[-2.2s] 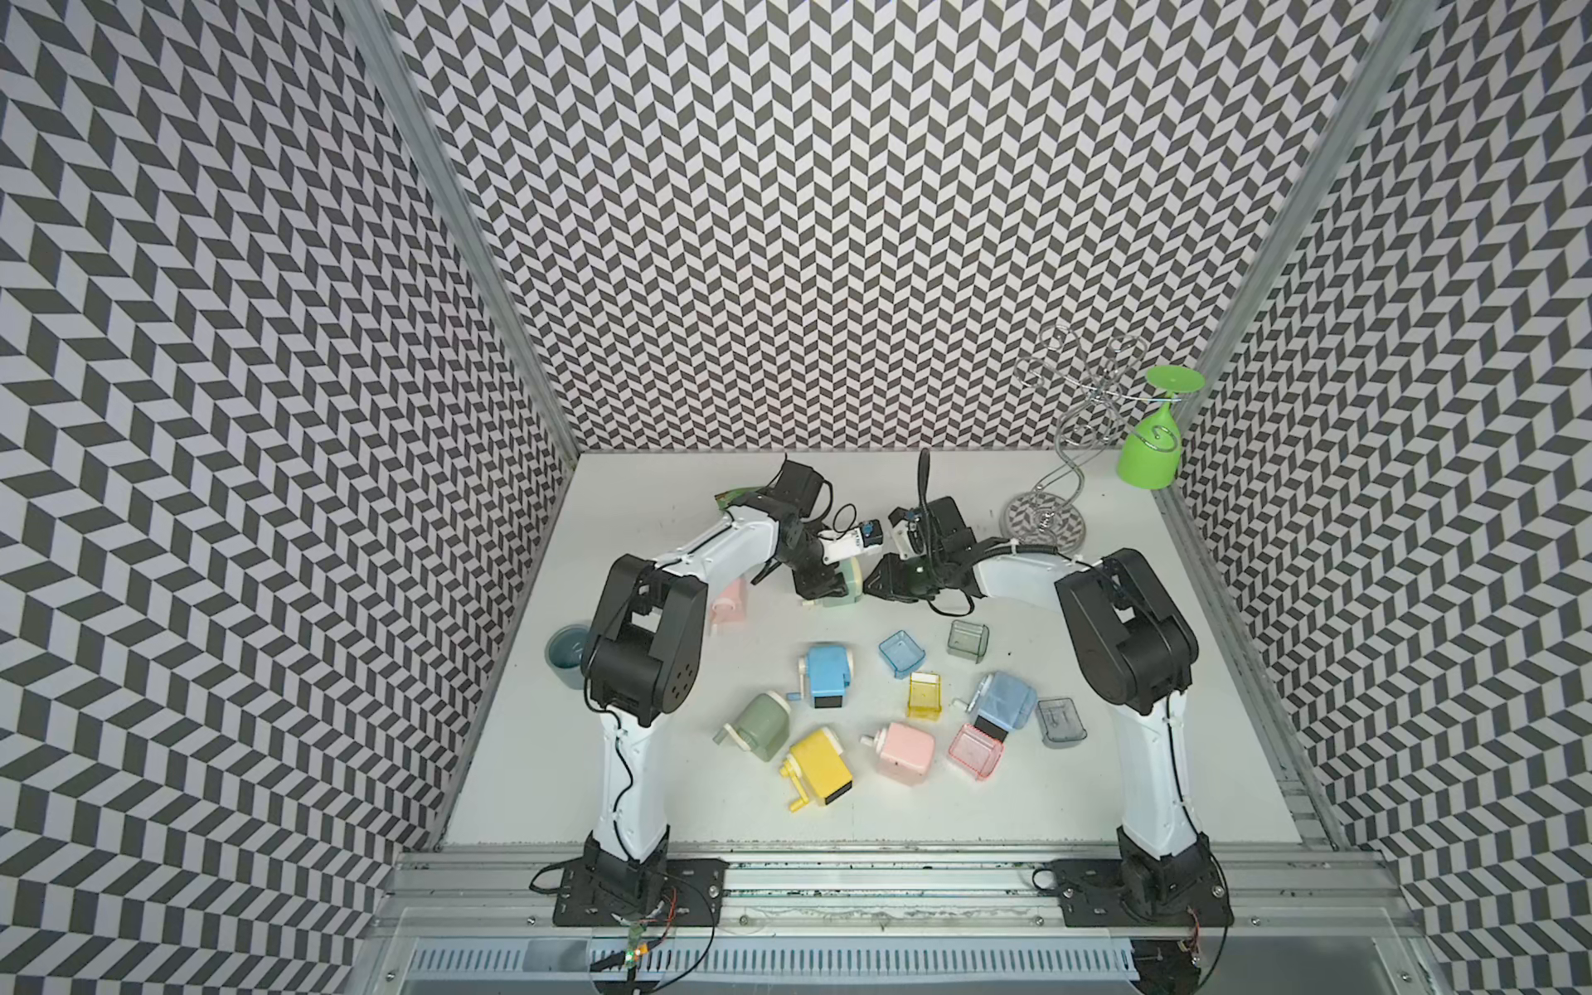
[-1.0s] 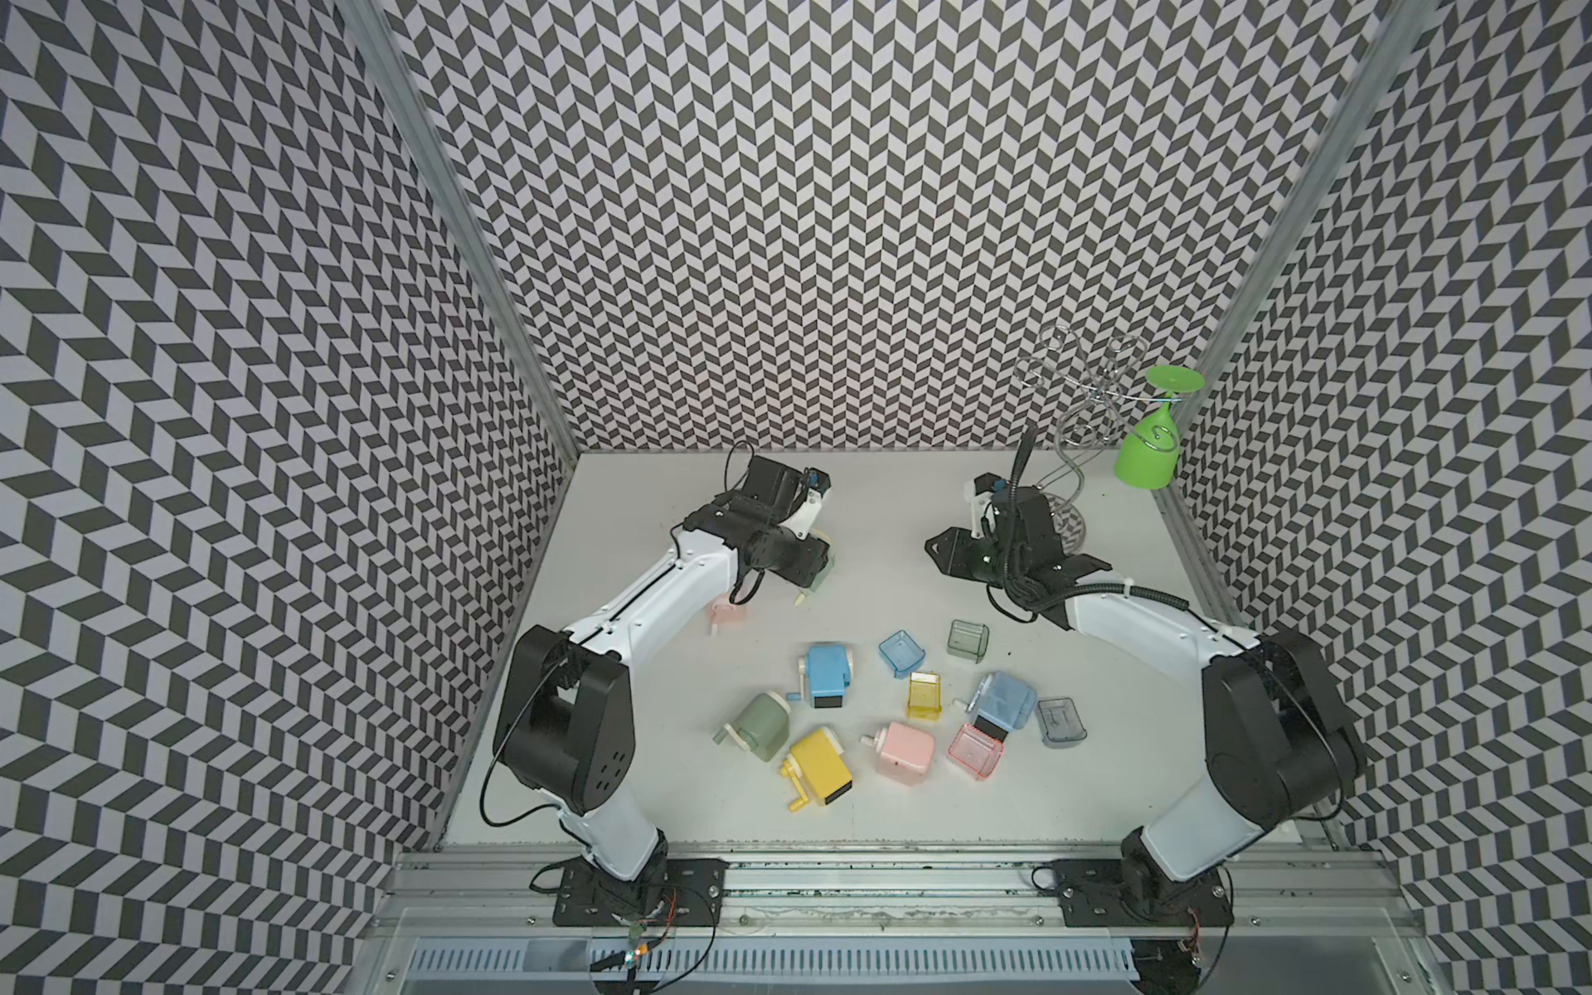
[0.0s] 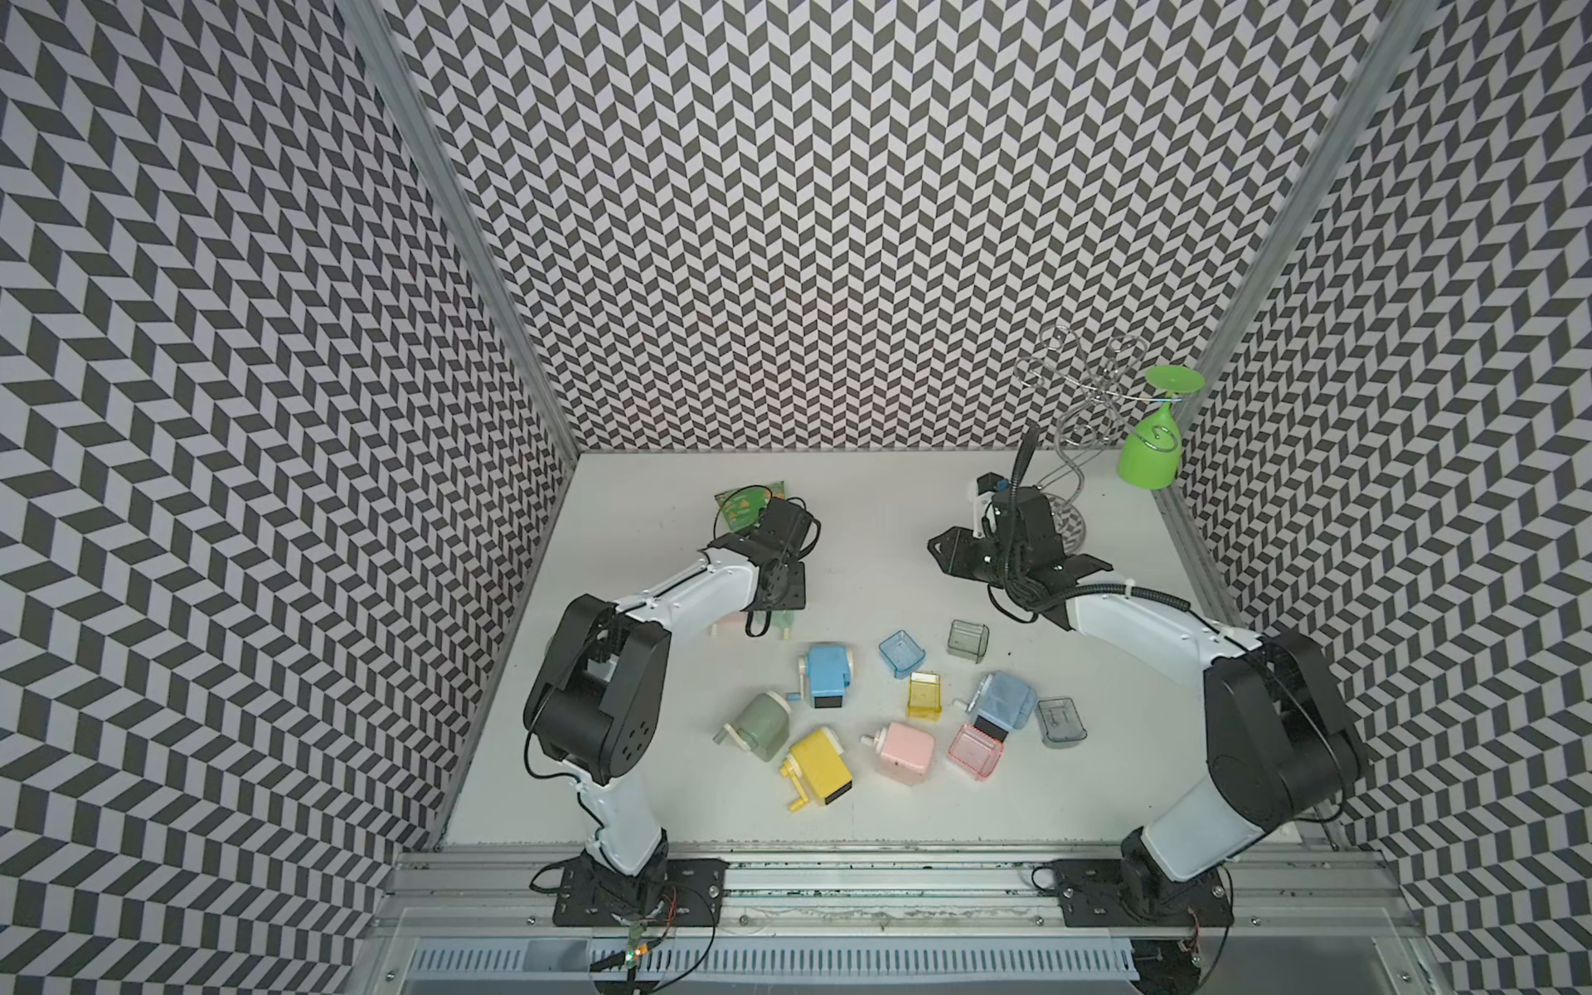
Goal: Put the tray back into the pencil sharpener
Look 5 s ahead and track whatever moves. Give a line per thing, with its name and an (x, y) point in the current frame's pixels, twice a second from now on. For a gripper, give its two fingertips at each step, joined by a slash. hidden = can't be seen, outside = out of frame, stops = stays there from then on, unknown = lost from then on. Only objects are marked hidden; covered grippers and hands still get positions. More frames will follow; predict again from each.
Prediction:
clear blue tray: (900, 652) (900, 652) (900, 652) (900, 652) (900, 652) (900, 652) (900, 649) (901, 641) (908, 593) (910, 577) (910, 580)
left gripper: (796, 604)/(761, 602) (800, 601)/(759, 598) (803, 591)/(759, 589) (797, 547)/(757, 543) (794, 528)/(758, 528) (796, 529)/(760, 536) (796, 530)/(761, 540) (796, 530)/(761, 540) (798, 533)/(763, 541) (800, 542)/(765, 548) (799, 551)/(763, 555)
right gripper: (928, 550)/(930, 542) (928, 552)/(930, 542) (928, 552)/(930, 544) (918, 571)/(920, 558) (908, 605)/(908, 590) (901, 644)/(897, 629) (900, 656)/(895, 642) (904, 648)/(899, 636) (912, 601)/(907, 588) (917, 585)/(909, 570) (904, 609)/(892, 590)

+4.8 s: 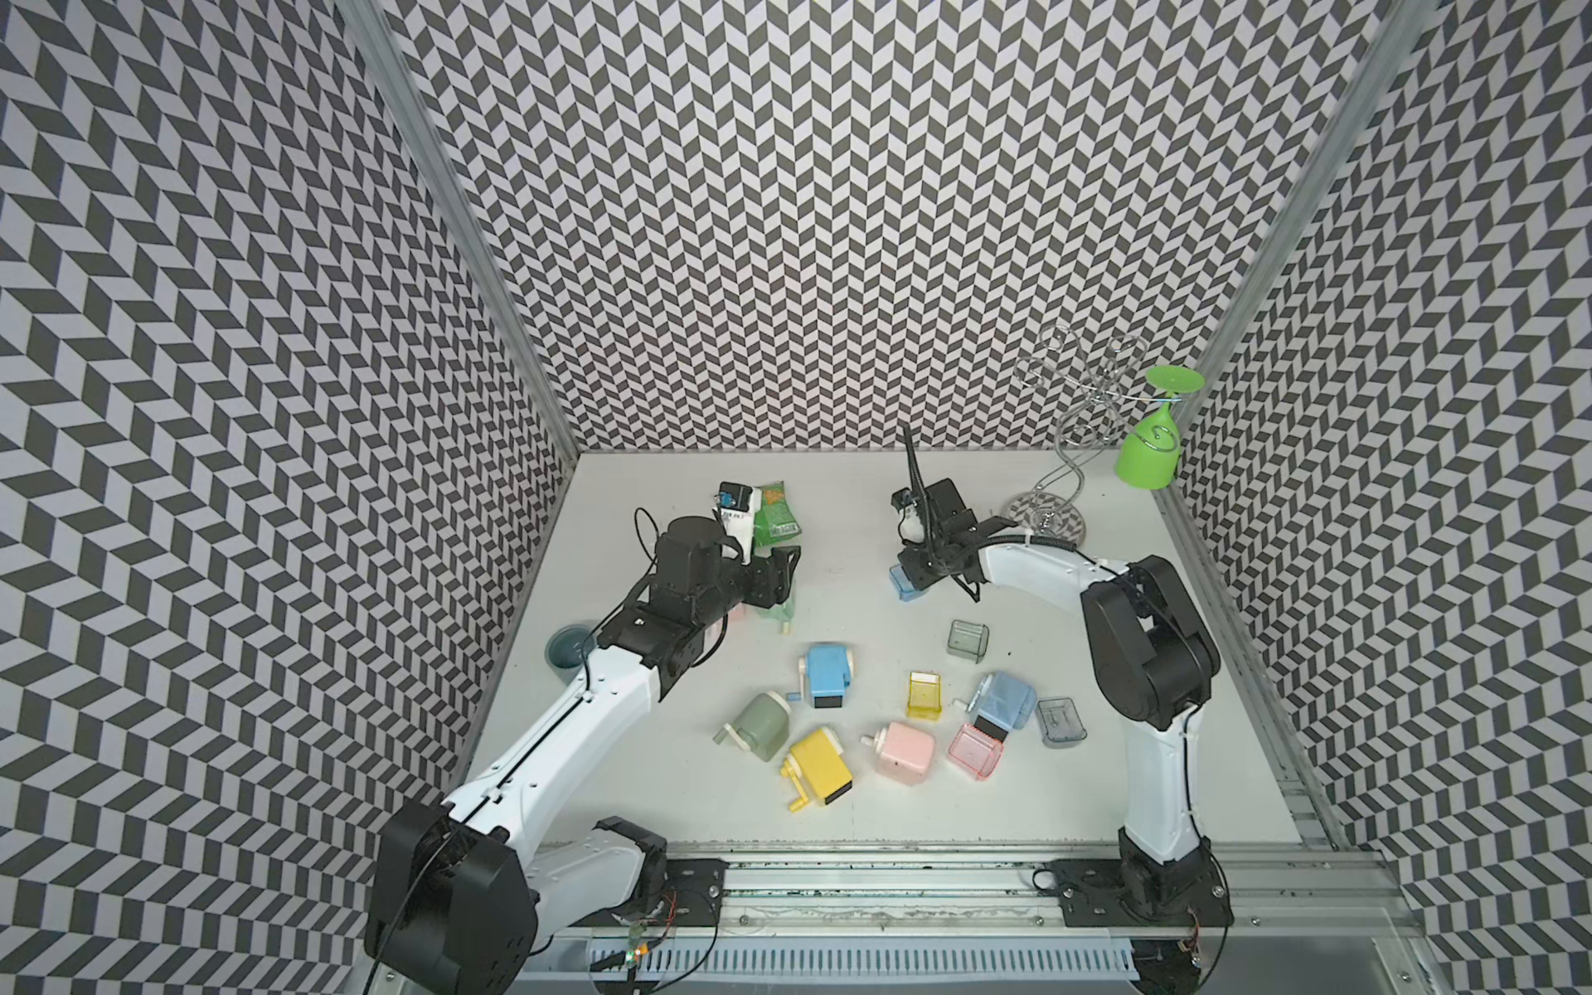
bright blue pencil sharpener: (826, 672) (826, 672) (826, 672) (826, 672) hidden hidden hidden hidden (846, 622) (859, 600) (855, 601)
left gripper: (801, 550)/(766, 555) (796, 552)/(759, 555) (754, 580)/(722, 588) (706, 567)/(679, 585) (711, 565)/(682, 582) (711, 562)/(679, 582) (719, 566)/(686, 584) (742, 569)/(704, 582) (776, 572)/(729, 577) (827, 587)/(788, 580) (862, 601)/(826, 584)
right gripper: (918, 587)/(908, 570) (883, 642)/(868, 619) (837, 691)/(833, 659) (808, 709)/(808, 672) (801, 696)/(831, 672) (803, 682)/(843, 674) (807, 678)/(845, 672) (818, 664)/(854, 657) (833, 642)/(868, 632) (846, 633)/(879, 610) (844, 636)/(879, 611)

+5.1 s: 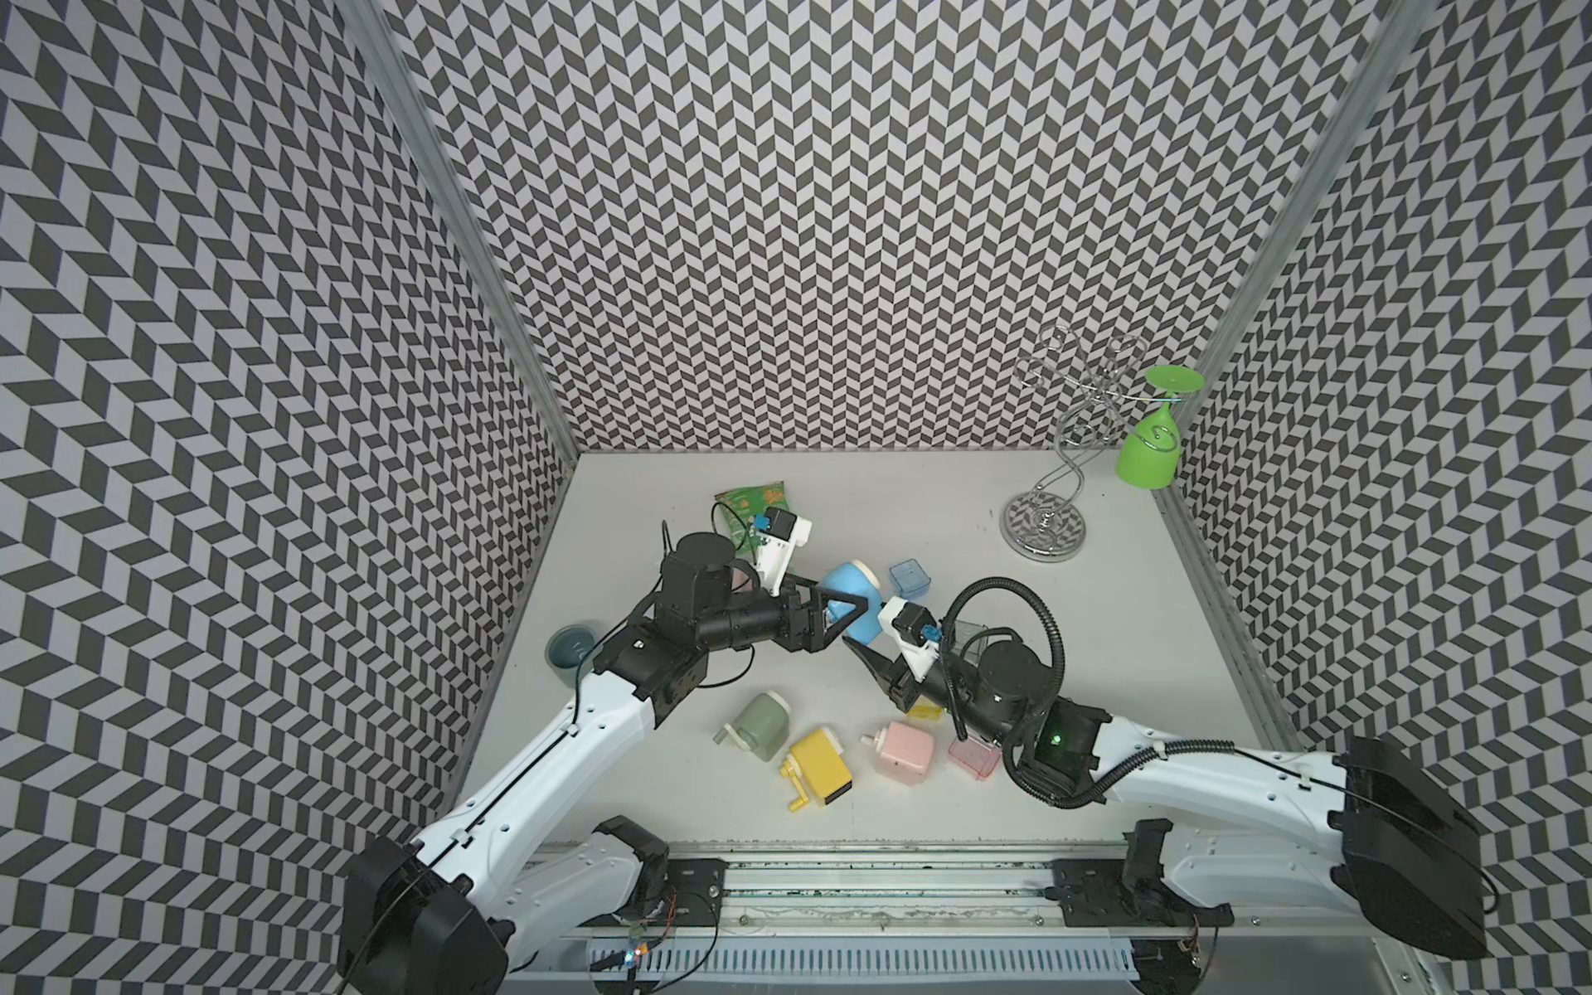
bright blue pencil sharpener: (853, 602) (852, 604) (848, 602) (848, 589) (853, 564) (849, 560) (846, 562) (845, 567) (843, 572) stops
left gripper: (868, 604)/(833, 585) (866, 606)/(837, 588) (863, 607)/(837, 588) (858, 603)/(837, 578) (860, 582)/(845, 552) (856, 577)/(848, 545) (853, 579)/(846, 547) (851, 587)/(845, 551) (848, 595)/(843, 555) stops
right gripper: (843, 637)/(878, 612) (843, 639)/(878, 614) (847, 639)/(891, 616) (903, 617)/(924, 588) (941, 577)/(936, 547) (922, 582)/(917, 559) (918, 584)/(911, 569) (930, 585)/(921, 570) (943, 585)/(933, 570) (928, 582)/(920, 570) (925, 582)/(913, 570)

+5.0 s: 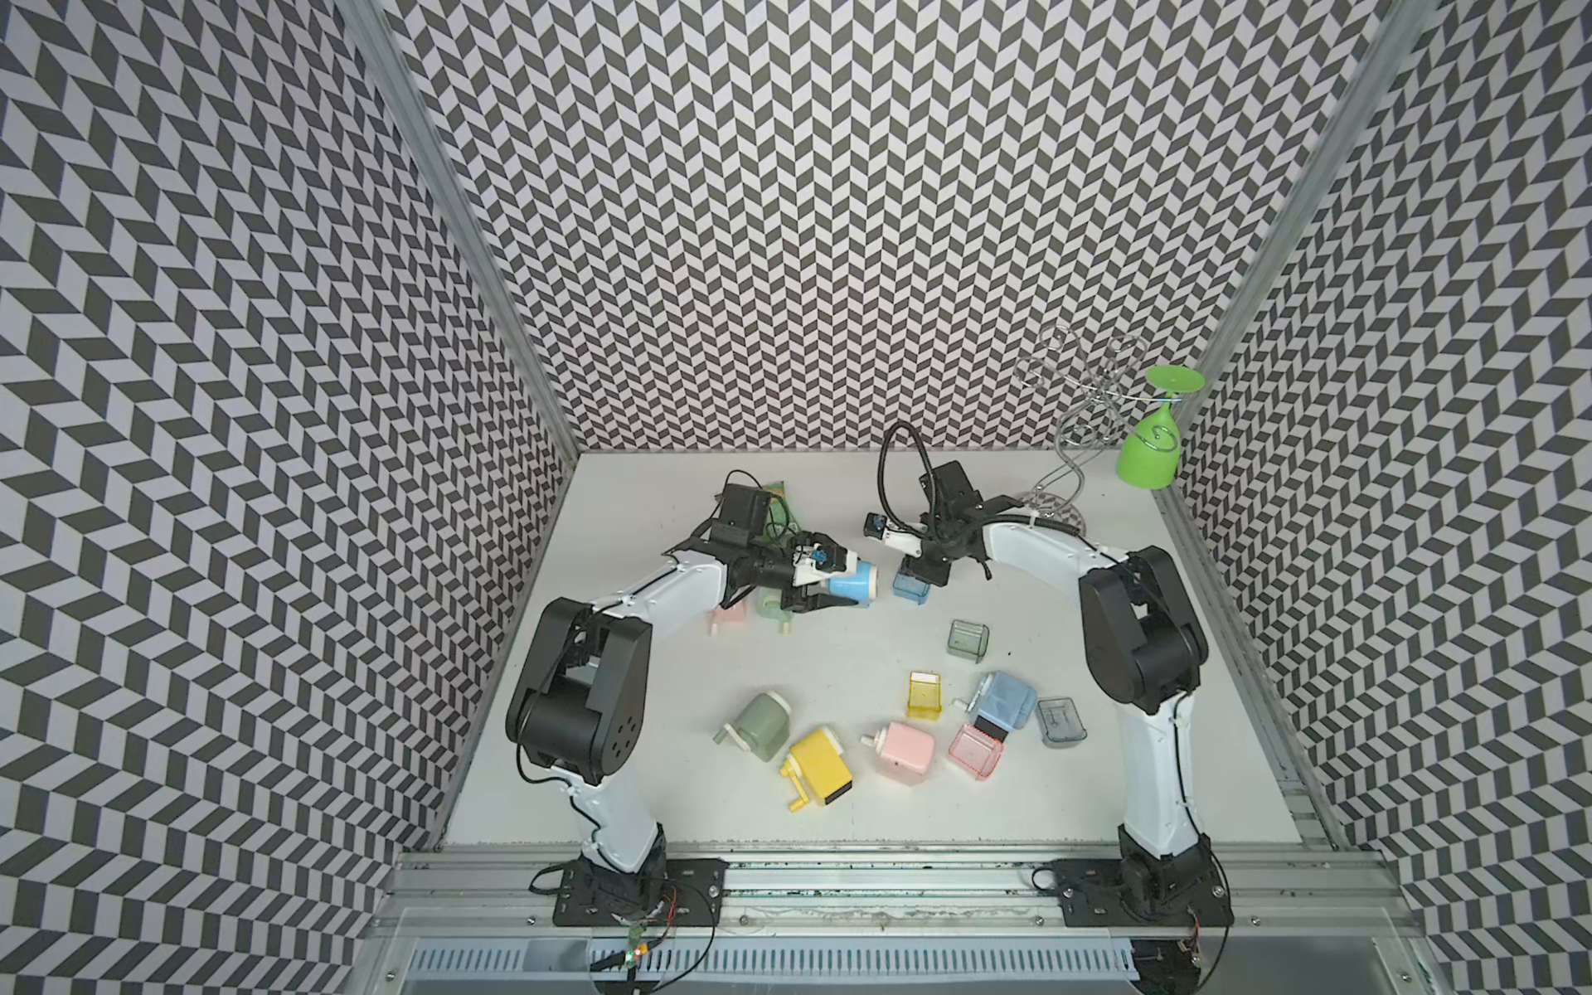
clear blue tray: (913, 585) (911, 585) (910, 585) (912, 583) (912, 582) (911, 583) (913, 588) (905, 600) (900, 607) stops
right gripper: (925, 582)/(913, 570) (927, 589)/(918, 570) (923, 594)/(920, 574) (919, 592)/(919, 577) (918, 591)/(918, 577) (918, 593)/(918, 578) (918, 597)/(918, 582) (910, 607)/(910, 592) stops

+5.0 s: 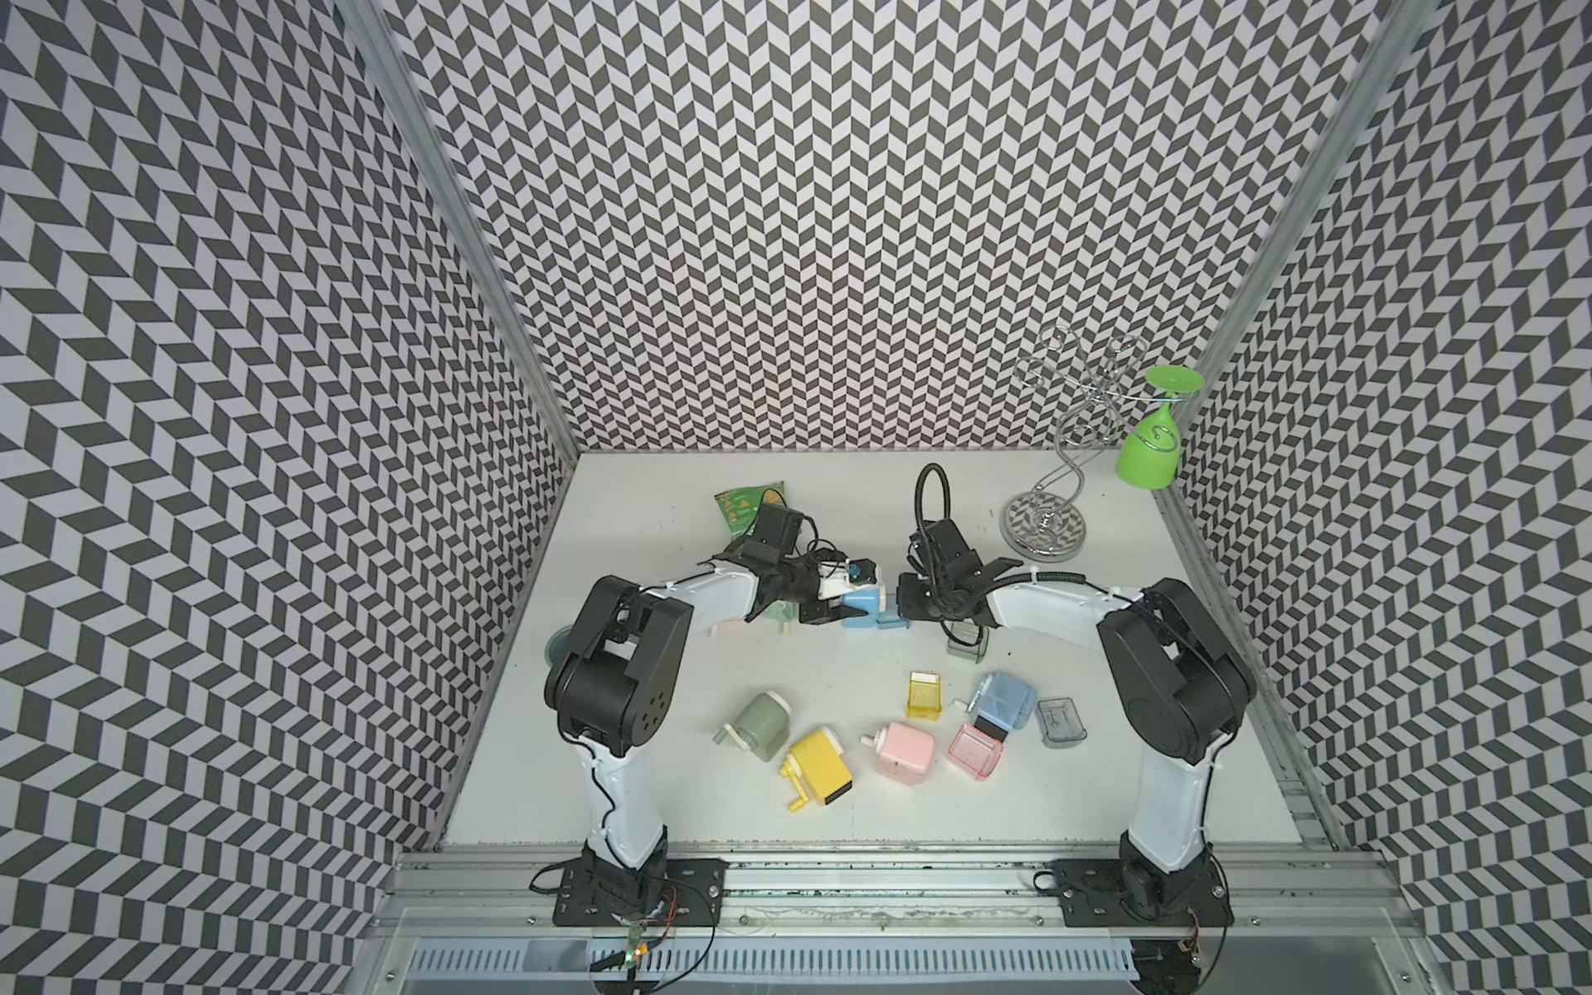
right gripper: (900, 612)/(900, 597) (900, 612)/(900, 597) (899, 610)/(899, 595) (895, 608)/(895, 594) (889, 606)/(891, 593) (897, 600)/(898, 587) (906, 598)/(907, 586) (886, 613)/(889, 604) (890, 614)/(892, 606) (910, 598)/(911, 589) (930, 582)/(930, 572)

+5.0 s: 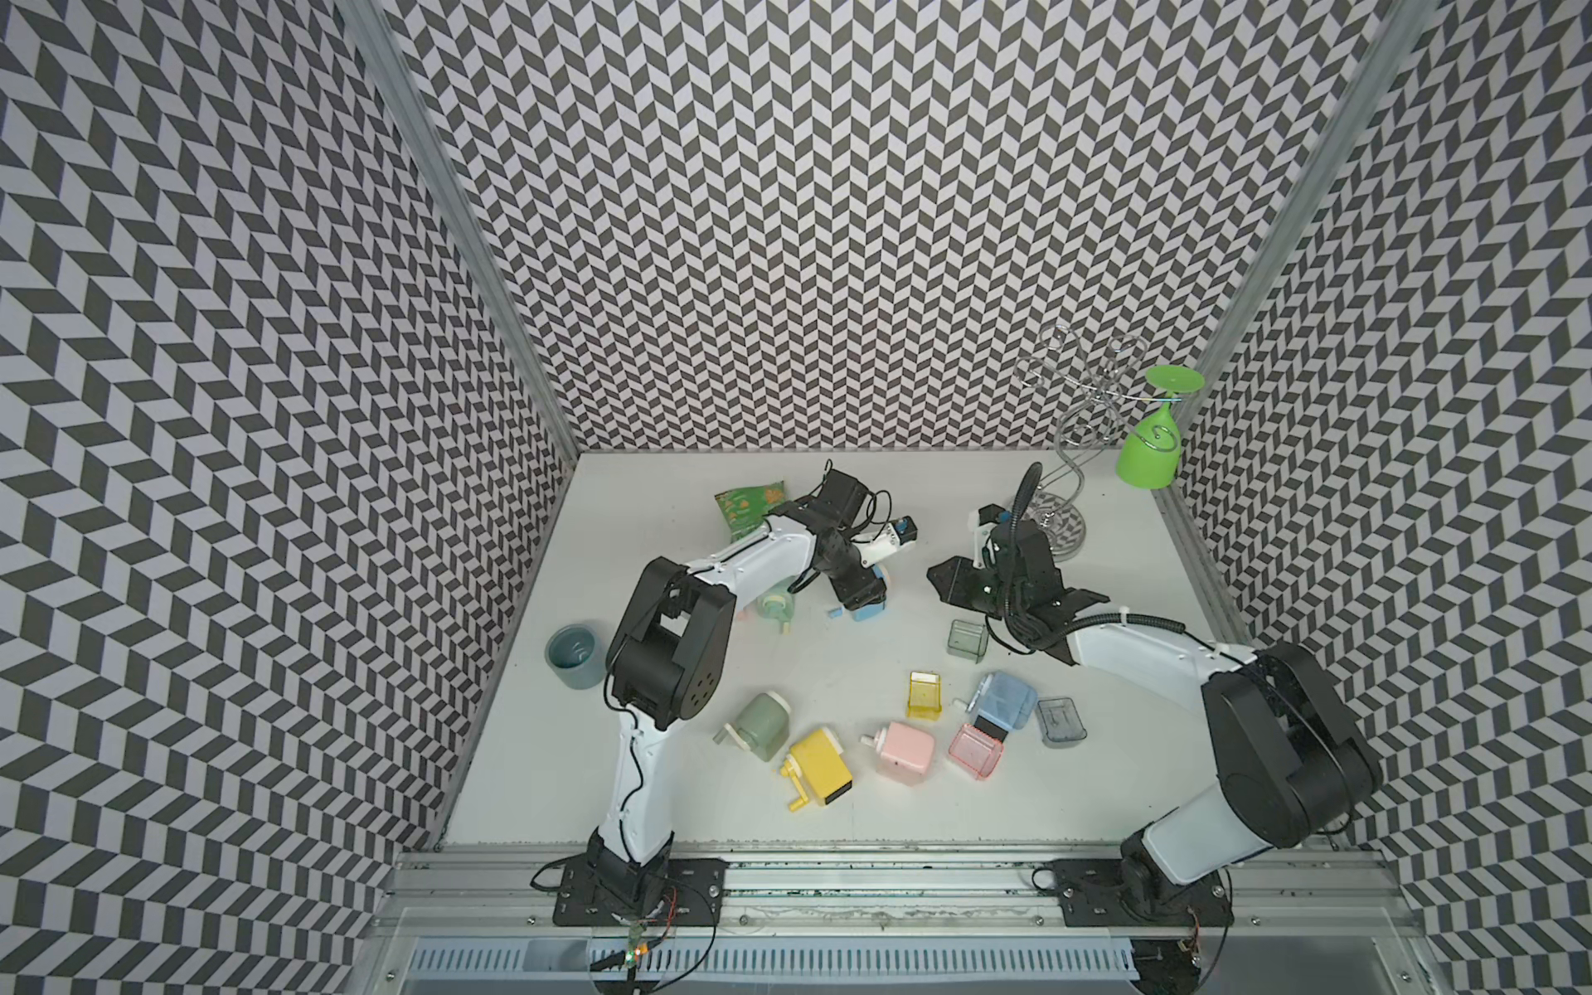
clear grey-green tray: (968, 639) (968, 639) (968, 639) (968, 639) (968, 639) (968, 639) (968, 639) (968, 639) (970, 639) (964, 613) (961, 607)
left gripper: (863, 607)/(873, 582) (860, 599)/(847, 580) (857, 596)/(828, 586) (854, 599)/(822, 594) (859, 597)/(819, 593) (849, 580)/(807, 577) (826, 555)/(787, 556) stops
right gripper: (930, 582)/(930, 572) (937, 580)/(937, 570) (943, 577)/(943, 567) (947, 573)/(947, 563) (949, 572)/(948, 561) (963, 590)/(959, 576) (983, 621)/(979, 604) (982, 644)/(983, 627) (978, 650)/(981, 636) (970, 623)/(972, 611) (964, 617)/(966, 604)

